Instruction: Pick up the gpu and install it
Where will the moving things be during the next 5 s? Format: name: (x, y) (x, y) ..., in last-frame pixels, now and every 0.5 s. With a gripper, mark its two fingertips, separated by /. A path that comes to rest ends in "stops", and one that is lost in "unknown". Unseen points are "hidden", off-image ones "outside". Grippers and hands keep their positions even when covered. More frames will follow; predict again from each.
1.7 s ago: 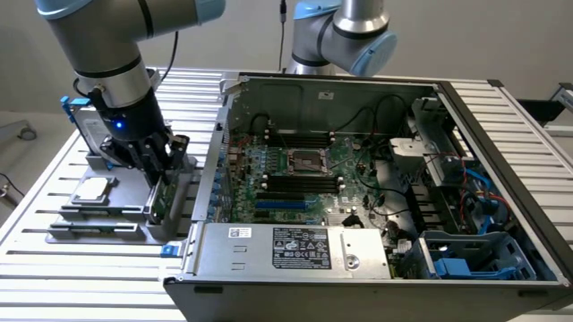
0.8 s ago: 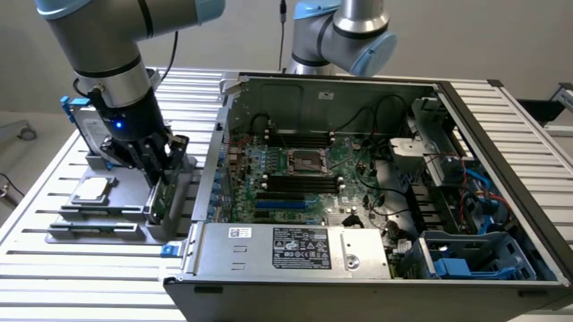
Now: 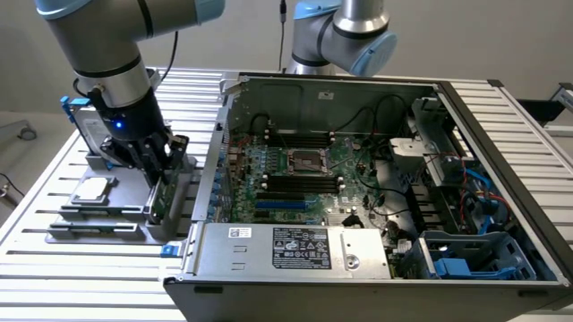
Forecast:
graphics card: (166, 191) (164, 186) (162, 182) (160, 176) (158, 168) (156, 160) (154, 152) (157, 143) (168, 134) (179, 125) (190, 116)
gripper: (166, 181)/(157, 181) (165, 178)/(156, 178) (164, 173)/(154, 173) (161, 167)/(151, 167) (159, 160)/(148, 160) (155, 151)/(144, 151) (154, 141)/(143, 141) (159, 130)/(147, 130) (169, 119)/(157, 119) (182, 106)/(169, 106) (195, 97)/(183, 97)

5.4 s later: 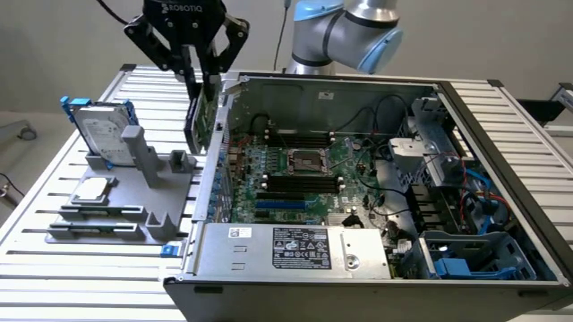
graphics card: (202, 115) (218, 115) (235, 116) (253, 118) (271, 122) (288, 126) (305, 129) (315, 131) stops
gripper: (209, 97)/(197, 96) (227, 97)/(214, 97) (244, 98)/(231, 98) (261, 100)/(249, 100) (278, 104)/(266, 104) (294, 109)/(282, 109) (310, 114)/(298, 114) (317, 117)/(306, 116) stops

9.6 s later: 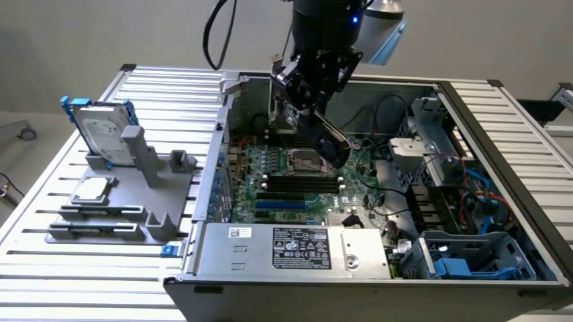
graphics card: (312, 130) (310, 130) (309, 130) (309, 132) (308, 136) (306, 138) (305, 140) (304, 142) (303, 145) (302, 147) (302, 149)
gripper: (314, 118)/(306, 123) (313, 119)/(306, 124) (313, 121)/(306, 126) (311, 123)/(306, 129) (310, 126)/(306, 133) (309, 129)/(306, 136) (308, 132)/(305, 139) (307, 135)/(305, 142) (306, 138)/(305, 145) (305, 141)/(305, 148) (305, 143)/(306, 150)

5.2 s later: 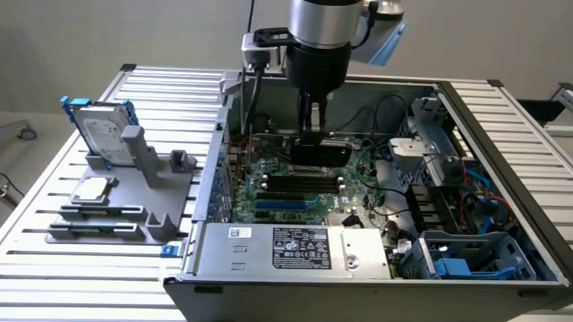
graphics card: (299, 149) (293, 153) (290, 157) (289, 162) (288, 167) (288, 172) (286, 177) (285, 180) (283, 182) stops
gripper: (303, 143)/(304, 151) (295, 145)/(296, 153) (295, 150)/(295, 158) (294, 157)/(295, 165) (293, 163)/(294, 170) (292, 164)/(293, 172) (290, 168)/(291, 176) (289, 173)/(289, 180) (287, 176)/(288, 183) stops

